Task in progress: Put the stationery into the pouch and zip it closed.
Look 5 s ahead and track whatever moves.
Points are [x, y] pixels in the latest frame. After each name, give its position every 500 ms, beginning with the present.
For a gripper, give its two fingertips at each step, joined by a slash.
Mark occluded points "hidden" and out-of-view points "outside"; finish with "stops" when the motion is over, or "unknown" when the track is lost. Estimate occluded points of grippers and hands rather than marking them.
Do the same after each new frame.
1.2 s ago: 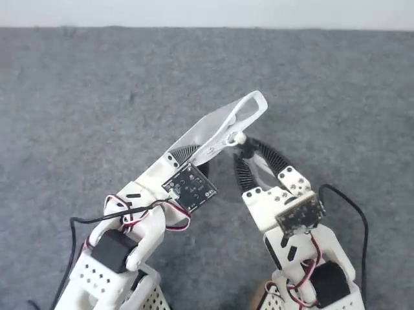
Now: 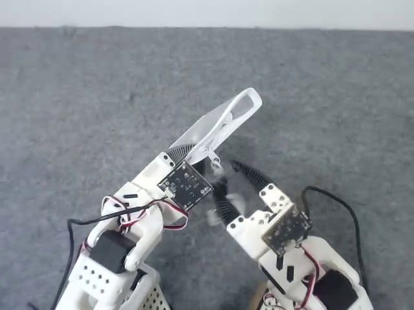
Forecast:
left gripper: [200, 145]/[205, 150] [200, 145]/[205, 150] [199, 145]/[204, 150] [199, 145]/[205, 150] [200, 145]/[205, 150] [201, 145]/[205, 149] [201, 145]/[206, 149] [202, 144]/[207, 149] [201, 145]/[205, 149] [198, 145]/[203, 149] [190, 143]/[200, 148]
right gripper: [218, 177]/[230, 161] [208, 174]/[227, 153] [207, 163]/[223, 147] [219, 154]/[224, 149] [233, 137]/[240, 132] [248, 121]/[255, 116] [262, 105]/[270, 99] [275, 88]/[282, 83] [282, 86]/[289, 82] [274, 108]/[281, 107] [255, 126]/[274, 118]

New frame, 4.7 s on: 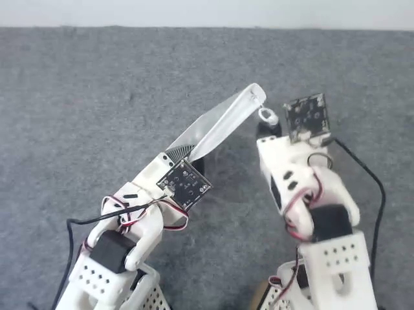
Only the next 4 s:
translucent white zipper pouch: [217, 125] [217, 125] [217, 139] [219, 159] [222, 184] [223, 189] stops
left gripper: [198, 145]/[203, 149] [184, 141]/[197, 148] [174, 147]/[208, 163] [151, 152]/[193, 164] [119, 157]/[161, 155] [113, 155]/[139, 151] [115, 149]/[119, 149] [145, 161]/[149, 160] [154, 174]/[158, 175]
right gripper: [268, 118]/[276, 117] [247, 132]/[272, 119] [250, 140]/[263, 134] [263, 147]/[271, 145] [283, 154]/[289, 153] [281, 165]/[287, 165] [272, 183]/[276, 181] [272, 191]/[276, 189] [272, 200]/[276, 198]

